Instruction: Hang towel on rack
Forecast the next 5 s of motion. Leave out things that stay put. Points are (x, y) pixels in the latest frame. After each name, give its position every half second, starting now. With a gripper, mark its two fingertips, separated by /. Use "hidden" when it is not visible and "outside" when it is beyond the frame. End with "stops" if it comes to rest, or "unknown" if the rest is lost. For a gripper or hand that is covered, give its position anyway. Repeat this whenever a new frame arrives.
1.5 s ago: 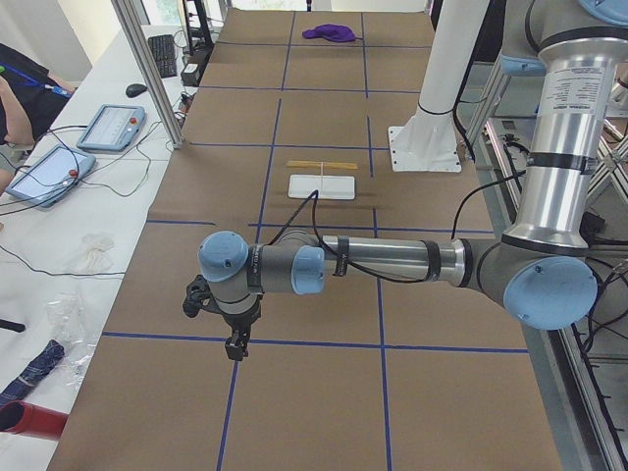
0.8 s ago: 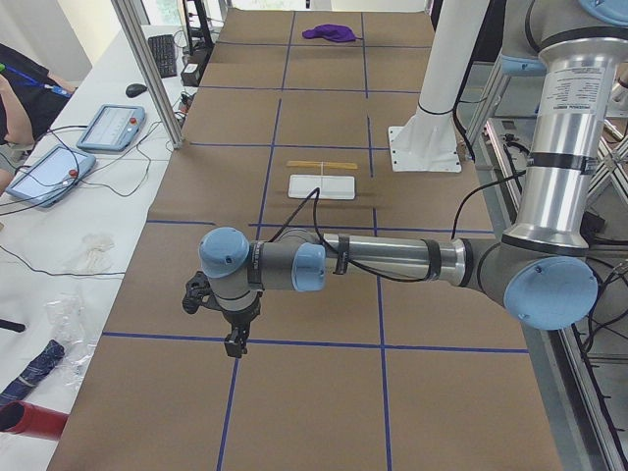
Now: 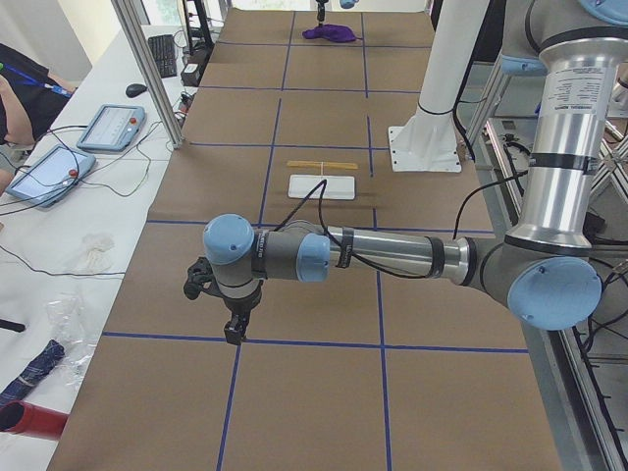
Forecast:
purple towel: (330, 33) (330, 33) (330, 33) (327, 32) (323, 31) (303, 25) (275, 39) (292, 54) (309, 69) (318, 76) (320, 77)
robot's left gripper: (242, 339)/(256, 304) (243, 336)/(257, 301) (243, 336)/(257, 301) (243, 336)/(257, 301) (242, 329)/(257, 295) (229, 313)/(247, 281) (207, 278)/(226, 248) (221, 228)/(229, 196) (246, 170)/(242, 139) (279, 123)/(269, 97) (300, 105)/(288, 81)
robot's right gripper: (322, 32)/(321, 25) (330, 38)/(329, 30) (332, 41)/(330, 35) (329, 41)/(328, 39) (321, 33)/(321, 32) (294, 19)/(294, 18) (272, 38)/(271, 37) (282, 44)/(282, 44) (310, 59)/(309, 59) (322, 72)/(321, 72) (324, 73)/(322, 73)

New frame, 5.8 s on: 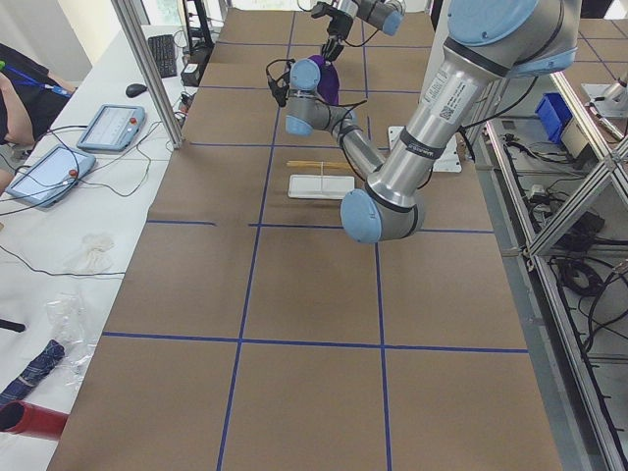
purple towel: (322, 80) (322, 80) (320, 83) (315, 94) (310, 105) (306, 108) (303, 101) (302, 99) (309, 109) (316, 119) (317, 134)
robot's left gripper: (304, 96)/(293, 73) (301, 83)/(299, 80) (300, 82)/(300, 81) (301, 81)/(300, 80) (301, 80)/(301, 80) (302, 74)/(302, 74) (295, 57)/(295, 56) (289, 49)/(289, 49) (307, 69)/(306, 68) (313, 87)/(313, 86) (312, 115)/(312, 114)
robot's right gripper: (324, 72)/(323, 73) (324, 72)/(323, 72) (324, 72)/(323, 72) (328, 70)/(321, 71) (337, 67)/(326, 69) (349, 63)/(339, 64) (340, 56)/(334, 52) (327, 48)/(320, 37) (311, 37)/(304, 25) (306, 26)/(300, 16) (305, 24)/(300, 14)

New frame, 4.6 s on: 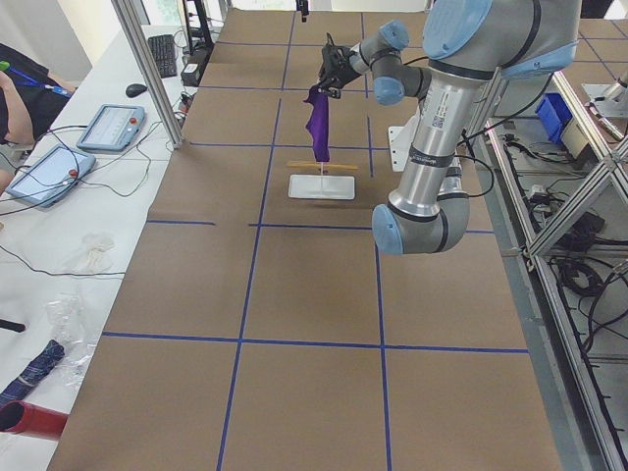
purple towel: (318, 122) (317, 139) (316, 156) (315, 167) (314, 171) stops
robot's left gripper: (313, 95)/(313, 95) (311, 124)/(311, 123) (308, 159)/(308, 158) (306, 175)/(306, 174) (304, 184)/(304, 182) (307, 190)/(303, 174) (292, 193)/(294, 178) (258, 210)/(268, 194) (225, 249)/(240, 227) (225, 329)/(241, 297) (259, 350)/(270, 314)
robot's right gripper: (306, 25)/(300, 15) (305, 24)/(300, 14) (305, 24)/(301, 15) (305, 24)/(301, 15) (305, 24)/(300, 15) (303, 23)/(299, 14) (306, 20)/(303, 12) (309, 17)/(309, 11) stops

